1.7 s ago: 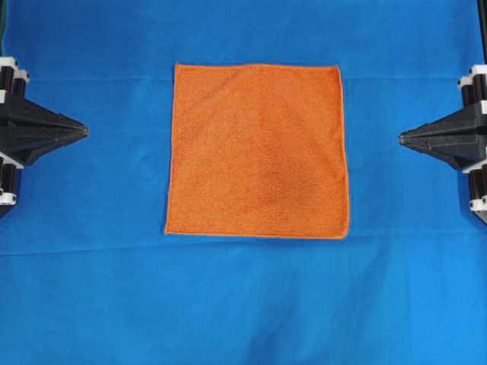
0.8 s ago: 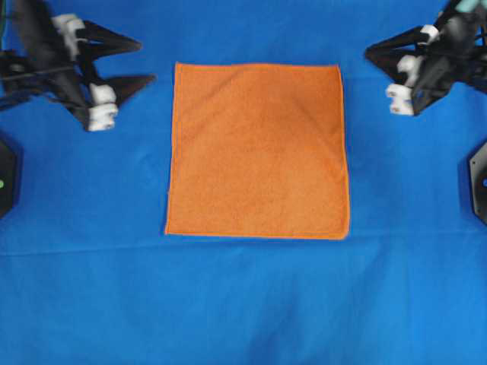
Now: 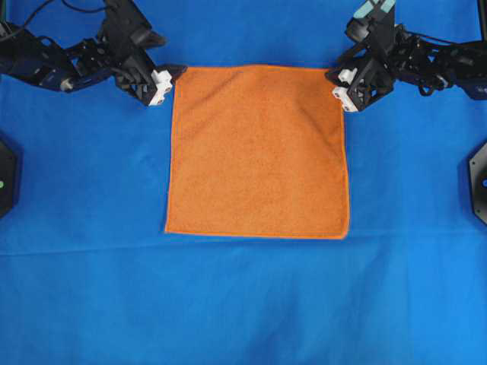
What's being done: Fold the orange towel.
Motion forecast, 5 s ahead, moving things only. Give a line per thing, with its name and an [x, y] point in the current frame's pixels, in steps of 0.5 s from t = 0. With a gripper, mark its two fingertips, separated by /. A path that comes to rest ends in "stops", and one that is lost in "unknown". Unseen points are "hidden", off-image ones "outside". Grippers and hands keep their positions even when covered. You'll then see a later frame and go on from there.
orange towel: [257, 151] [258, 151] [258, 151] [259, 147] [259, 172] [258, 185] [258, 190] stops
robot's left gripper: [165, 38]/[189, 72] [184, 65]/[186, 67] [185, 62]/[186, 65] [187, 62]/[188, 65] [175, 131]/[175, 134] [171, 198]/[171, 202] [168, 218]/[168, 222] [168, 219]/[168, 223] [170, 191]/[168, 235] [174, 140]/[176, 184] [179, 134]/[184, 174]
robot's right gripper: [322, 80]/[344, 53] [329, 73]/[336, 63] [327, 68]/[335, 58] [326, 65]/[334, 55] [335, 126]/[340, 114] [343, 184]/[345, 170] [338, 210]/[340, 196] [337, 219]/[339, 205] [335, 233]/[341, 190] [332, 170]/[345, 131] [330, 175]/[344, 138]

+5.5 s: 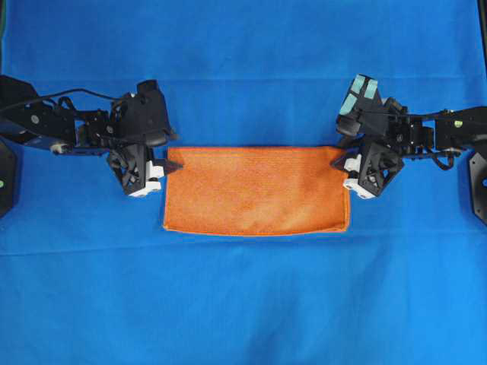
orange towel: [256, 191] [253, 184] [257, 161] [266, 140] [276, 147] [282, 138] [299, 133] [327, 140] [324, 143] [306, 143] [288, 143]
robot's left gripper: [176, 138]/[181, 167] [178, 155]/[178, 158] [176, 135]/[177, 139] [178, 124]/[179, 128] [207, 165]/[207, 170] [269, 208]/[268, 213] [293, 210]/[292, 215] [360, 221]/[360, 226] [325, 220]/[325, 224] [275, 223]/[275, 228] [270, 218]/[270, 239]
robot's right gripper: [330, 173]/[342, 141] [329, 160]/[333, 147] [339, 143]/[343, 130] [357, 129]/[362, 114] [343, 106]/[350, 92] [304, 46]/[312, 32] [294, 38]/[301, 24] [335, 45]/[344, 32] [301, 51]/[308, 38] [263, 59]/[269, 45] [263, 59]/[269, 45]

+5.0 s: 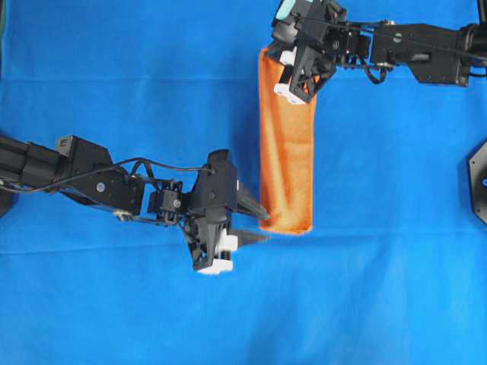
orange towel: [287, 143] [281, 143] [274, 143] [269, 144] [269, 144] [269, 144] [269, 144] [269, 144] [268, 137] [266, 124] [265, 117]
robot's left gripper: [270, 217]/[269, 242] [265, 214]/[264, 245] [219, 151]/[219, 185] [147, 117]/[148, 152] [146, 118]/[147, 152] [196, 63]/[209, 101] [227, 40]/[247, 75] [237, 52]/[245, 65] [243, 63]/[245, 67] [236, 40]/[238, 44] [237, 32]/[239, 36]
robot's right gripper: [263, 60]/[269, 45] [256, 79]/[269, 41] [281, 116]/[291, 73] [346, 144]/[351, 101] [349, 146]/[354, 103] [323, 91]/[340, 56] [304, 87]/[322, 57] [303, 83]/[315, 66] [303, 79]/[309, 68] [299, 61]/[306, 50] [298, 52]/[306, 41]

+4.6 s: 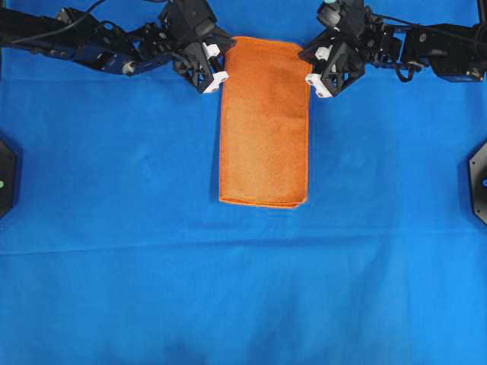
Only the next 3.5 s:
orange towel: [265, 122] [266, 116] [264, 137] [264, 154] [264, 160] stops
robot's left gripper: [236, 37]/[238, 40] [238, 33]/[240, 37] [238, 79]/[239, 84] [230, 147]/[230, 152] [225, 178]/[225, 183] [227, 178]/[226, 185] [223, 156]/[220, 196] [168, 133]/[165, 180]
robot's right gripper: [298, 58]/[306, 47] [299, 50]/[307, 39] [302, 84]/[308, 70] [301, 140]/[304, 125] [298, 169]/[301, 154] [292, 184]/[298, 152] [289, 186]/[295, 144] [342, 163]/[349, 113]

